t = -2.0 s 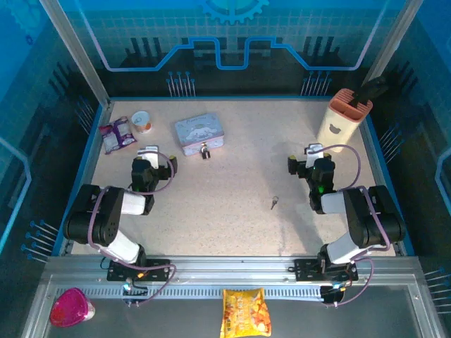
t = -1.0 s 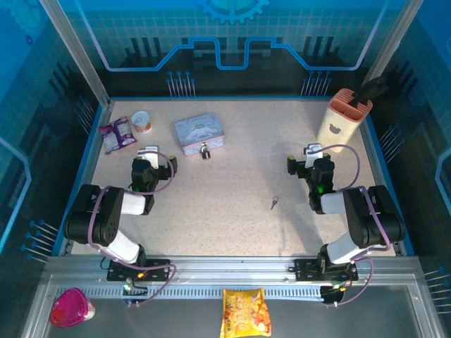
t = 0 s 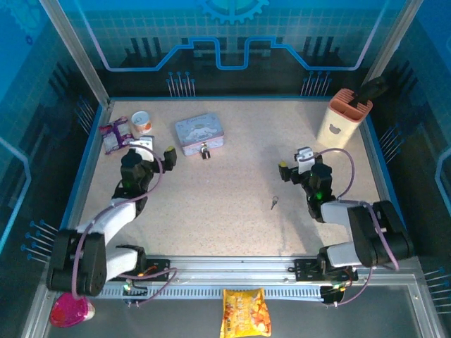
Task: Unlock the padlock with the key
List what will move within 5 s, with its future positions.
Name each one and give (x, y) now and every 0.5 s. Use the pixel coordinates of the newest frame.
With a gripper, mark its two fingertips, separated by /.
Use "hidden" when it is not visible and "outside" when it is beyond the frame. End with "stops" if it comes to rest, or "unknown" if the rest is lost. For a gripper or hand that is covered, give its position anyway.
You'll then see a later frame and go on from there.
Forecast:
robot's left gripper: (146, 146)/(171, 148) (140, 145)/(160, 134) (158, 164)/(175, 153) (179, 184)/(198, 183) (182, 189)/(201, 190) stops
robot's right gripper: (284, 162)/(308, 155) (277, 156)/(302, 146) (285, 176)/(305, 174) (270, 196)/(290, 197) (268, 202)/(281, 203) (269, 200)/(279, 201) (272, 201)/(279, 202) (274, 200)/(276, 200) (273, 200)/(274, 200) (268, 200)/(271, 200) (267, 200)/(272, 200)

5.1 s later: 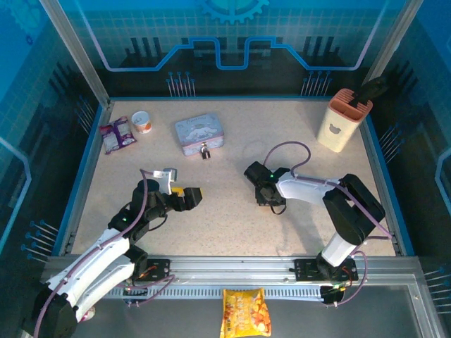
small silver key: hidden hidden hidden hidden (245, 185) (243, 187) (240, 187) (245, 181) (251, 179) (246, 203) (244, 209)
robot's left gripper: (183, 189)/(201, 190) (183, 189)/(201, 190) (184, 190)/(203, 190) (207, 195)/(221, 198) (236, 183)/(240, 191) (242, 182)/(244, 192) (243, 186)/(244, 191) (246, 189)/(246, 189) (252, 179)/(252, 179) (236, 205)/(236, 206) (237, 211)/(237, 211)
robot's right gripper: (267, 200)/(272, 200) (267, 199)/(269, 199) (265, 194)/(266, 194) (254, 182)/(254, 182) (247, 183)/(247, 183) (246, 182)/(246, 182) (243, 185)/(243, 185) (246, 184)/(247, 184) (274, 188)/(288, 184) (256, 213)/(264, 201) (248, 216)/(252, 206)

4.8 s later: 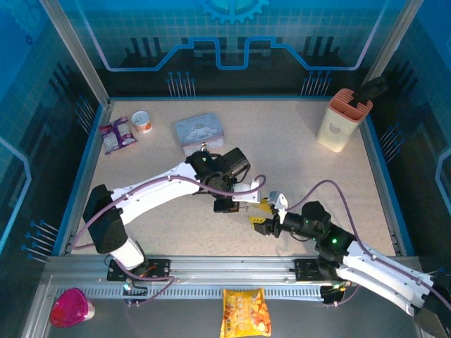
small silver key: (244, 208) (244, 211) (244, 211) (245, 207) (247, 200) (247, 193) (245, 184) stops
robot's left gripper: (236, 209)/(236, 209) (237, 212)/(237, 213) (237, 213)/(237, 213) (236, 213)/(236, 214) (236, 192)/(237, 198) (234, 177)/(238, 182) (236, 177)/(240, 183) (239, 180)/(241, 182) (240, 180)/(241, 180) stops
robot's right gripper: (250, 217)/(255, 205) (248, 215)/(251, 208) (248, 214)/(250, 209) (247, 213)/(248, 212) (253, 205)/(253, 205) (250, 197)/(250, 196) (246, 187)/(247, 187) stops

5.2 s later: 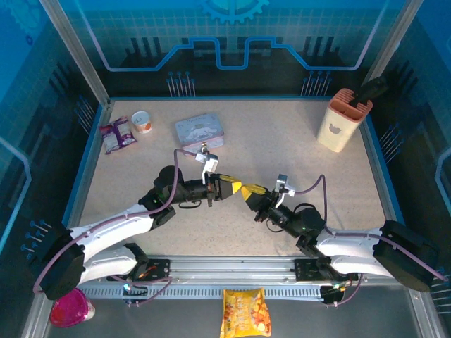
small silver key: (242, 185) (241, 187) (240, 187) (242, 187) (259, 188) (264, 192) (265, 195) (266, 196) stops
blue and pink tin box: (199, 134) (199, 134) (199, 134) (199, 134) (199, 134) (199, 134) (199, 134) (199, 134) (199, 134) (204, 154) (223, 176)
robot's left gripper: (241, 183)/(241, 183) (239, 186)/(239, 186) (239, 185)/(239, 185) (231, 177)/(237, 183) (189, 158)/(202, 156) (195, 153)/(208, 150) (196, 153)/(209, 151) (202, 153)/(209, 151) (202, 154)/(208, 153) (204, 174)/(210, 174) (221, 199)/(227, 199)
robot's right gripper: (244, 187)/(245, 187) (244, 190)/(244, 189) (243, 191)/(243, 191) (246, 190)/(246, 190) (263, 190)/(263, 190) (267, 196)/(267, 196) (268, 199)/(268, 199) (268, 199)/(268, 199) (269, 202)/(270, 201) stops

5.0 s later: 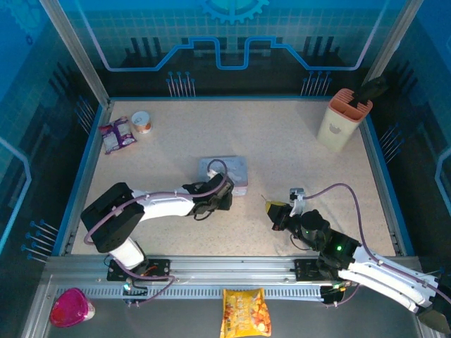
small silver key: (265, 199) (265, 199) (265, 200) (264, 201) (262, 201) (259, 201) (256, 204) (251, 207) (247, 211) (247, 208) (248, 207)
blue and pink tin box: (223, 176) (224, 181) (224, 182) (224, 182) (225, 180) (226, 179) (229, 179) (233, 180) (237, 181) (241, 182) (244, 184)
small black padlock: hidden hidden hidden (225, 206) (226, 204) (227, 203) (230, 202) (234, 200) (237, 198) stops
robot's left gripper: (221, 198)/(227, 198) (222, 205)/(230, 206) (216, 205)/(226, 207) (216, 206)/(225, 208) (222, 202)/(230, 203) (230, 201)/(232, 201) (235, 200)/(236, 199) (238, 197)/(239, 197) (238, 197)/(240, 196) (241, 196)/(242, 195) (242, 195)/(243, 194)
robot's right gripper: (268, 203)/(268, 203) (269, 204)/(269, 204) (268, 204)/(268, 204) (267, 204)/(267, 204) (266, 204)/(266, 204) (263, 204)/(264, 204) (253, 211)/(253, 211) (247, 213)/(248, 213) (248, 216)/(248, 216) (249, 210)/(249, 210) (250, 210)/(250, 210)

